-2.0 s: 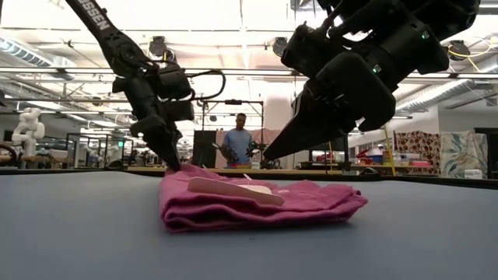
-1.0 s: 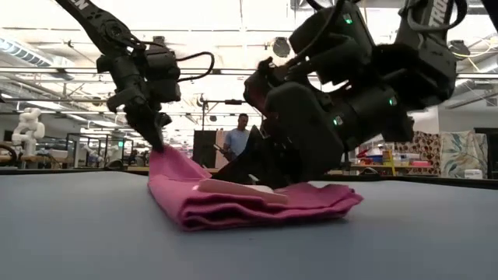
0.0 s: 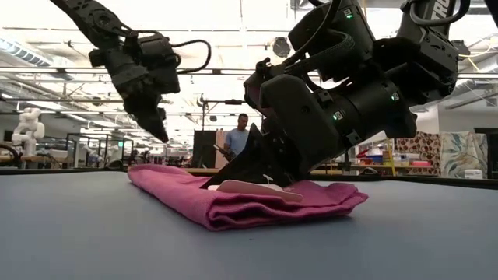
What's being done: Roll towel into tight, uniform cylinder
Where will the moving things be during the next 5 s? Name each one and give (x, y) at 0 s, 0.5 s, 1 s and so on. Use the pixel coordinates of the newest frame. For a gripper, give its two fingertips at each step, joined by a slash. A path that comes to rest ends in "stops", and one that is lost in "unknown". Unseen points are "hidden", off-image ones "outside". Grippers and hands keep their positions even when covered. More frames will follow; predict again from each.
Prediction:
pink towel with tag: (240, 198) (240, 198) (240, 198) (241, 198) (242, 198) (242, 198) (242, 198) (242, 198) (241, 198) (254, 200) (252, 200)
robot's left gripper: (165, 141)/(163, 137) (141, 176)/(141, 177) (176, 152)/(176, 152) (172, 178)/(172, 179) (175, 156)/(176, 157) (186, 173)/(187, 172) (206, 146)/(207, 144) (188, 164)/(187, 160) (175, 180)/(174, 180) (181, 158)/(181, 156) (162, 176)/(163, 176)
robot's right gripper: (211, 226)/(211, 226) (210, 225)/(210, 225) (210, 226)/(210, 226) (212, 228)/(212, 228) (212, 227)/(212, 227) (211, 226)/(211, 226) (212, 226)/(212, 226) (211, 226)/(211, 226) (211, 226)/(211, 226) (211, 192)/(211, 192) (217, 210)/(217, 210)

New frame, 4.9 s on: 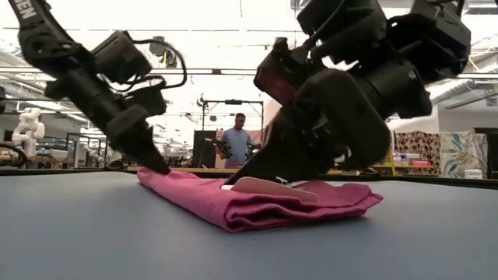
pink towel with tag: (254, 200) (244, 199) (244, 198) (244, 198) (244, 198) (243, 197) (229, 194) (224, 193) (223, 193) (213, 194) (213, 194)
robot's left gripper: (168, 173)/(168, 172) (157, 178)/(160, 179) (178, 150)/(180, 149) (158, 164)/(162, 162) (148, 173)/(153, 171) (168, 177)/(172, 177) (180, 169)/(183, 170) (182, 153)/(186, 152) (179, 157)/(182, 156) (179, 157)/(183, 156) (192, 143)/(193, 140)
robot's right gripper: (218, 202)/(218, 202) (218, 220)/(218, 220) (214, 157)/(214, 157) (209, 98)/(209, 98) (198, 169)/(198, 169) (221, 197)/(221, 197) (234, 190)/(234, 190) (247, 162)/(247, 162) (258, 188)/(258, 188) (269, 163)/(269, 163) (299, 113)/(299, 113)

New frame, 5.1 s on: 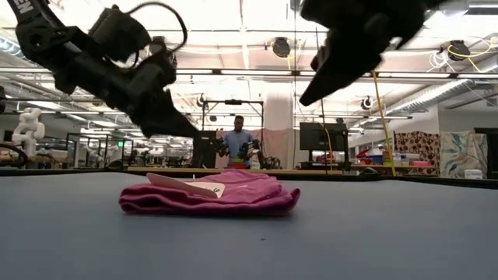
pink towel with tag: (213, 194) (213, 194) (213, 194) (213, 194) (213, 194) (213, 194) (213, 194) (214, 194) (216, 194) (223, 193) (232, 189)
robot's left gripper: (197, 134)/(197, 130) (189, 78)/(185, 71) (171, 72)/(152, 58) (163, 134)/(124, 144) (137, 161)/(86, 184) (156, 166)/(110, 187) (152, 170)/(102, 188) (155, 188)/(109, 205) (157, 213)/(123, 229) (168, 212)/(167, 213) (192, 182)/(191, 181)
robot's right gripper: (301, 111)/(301, 111) (309, 133)/(309, 133) (299, 144)/(291, 147) (317, 165)/(297, 165) (315, 163)/(296, 165) (311, 162)/(294, 164) (311, 162)/(294, 165) (311, 162)/(294, 165) (311, 163)/(295, 166) (313, 163)/(296, 164) (316, 200)/(298, 163)

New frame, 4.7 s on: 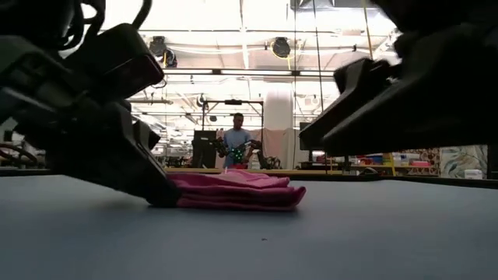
pink towel with tag: (228, 191) (234, 187) (237, 186) (236, 185) (233, 183) (235, 178) (232, 178) (231, 178) (231, 179) (240, 179) (250, 179)
robot's left gripper: (177, 198)/(176, 198) (194, 188)/(193, 188) (196, 188)/(195, 187) (198, 184)/(197, 183) (192, 180)/(189, 178) (197, 126)/(171, 116) (193, 119)/(161, 119) (208, 152)/(195, 176) (208, 190)/(204, 202) (211, 194)/(210, 194) (227, 197)/(227, 197)
robot's right gripper: (318, 165)/(299, 155) (298, 196)/(287, 165) (291, 220)/(283, 203) (287, 237)/(283, 225) (280, 227)/(280, 226) (277, 187)/(277, 187) (267, 188)/(267, 188) (266, 188)/(267, 189) (267, 189)/(267, 189) (272, 183)/(273, 184) (352, 175)/(318, 153)

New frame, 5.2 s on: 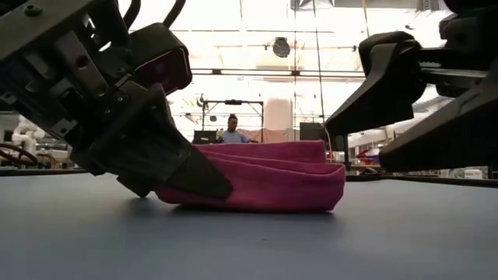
pink towel with tag: (251, 178) (254, 176) (253, 178) (250, 184) (247, 188) (245, 188) (242, 188) (246, 190) (252, 191) (259, 191) (263, 191)
robot's left gripper: (225, 202)/(225, 201) (223, 205)/(223, 205) (222, 207)/(222, 206) (222, 208)/(222, 207) (213, 199)/(210, 192) (191, 90)/(173, 79) (219, 132)/(202, 168) (219, 186)/(208, 215) (221, 221)/(220, 225) (222, 234)/(222, 234) (219, 240)/(219, 240)
robot's right gripper: (364, 179)/(321, 145) (323, 176)/(295, 154) (323, 188)/(299, 168) (306, 182)/(303, 180) (298, 209)/(298, 209) (292, 211)/(292, 211) (294, 213)/(294, 213) (295, 214)/(295, 214) (300, 190)/(298, 193) (349, 164)/(325, 155) (316, 215)/(301, 194)

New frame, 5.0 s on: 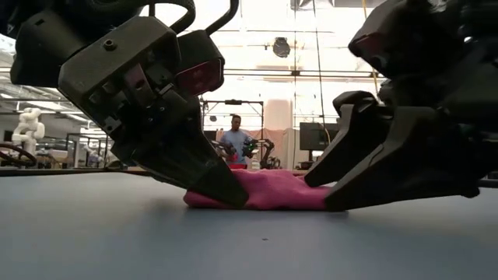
robot's left gripper: (219, 240)/(219, 240) (217, 241)/(217, 241) (216, 198)/(209, 196) (213, 116)/(193, 126) (223, 177)/(210, 207) (199, 146)/(180, 179) (218, 176)/(206, 205) (200, 151)/(190, 180) (213, 178)/(195, 214) (213, 202)/(206, 222) (213, 215)/(212, 229)
robot's right gripper: (316, 215)/(301, 194) (302, 223)/(291, 210) (303, 227)/(300, 225) (299, 231)/(298, 232) (297, 232)/(297, 233) (297, 231)/(297, 233) (296, 231)/(297, 233) (296, 231)/(297, 233) (296, 231)/(297, 233) (296, 231)/(297, 233) (291, 224)/(292, 229)

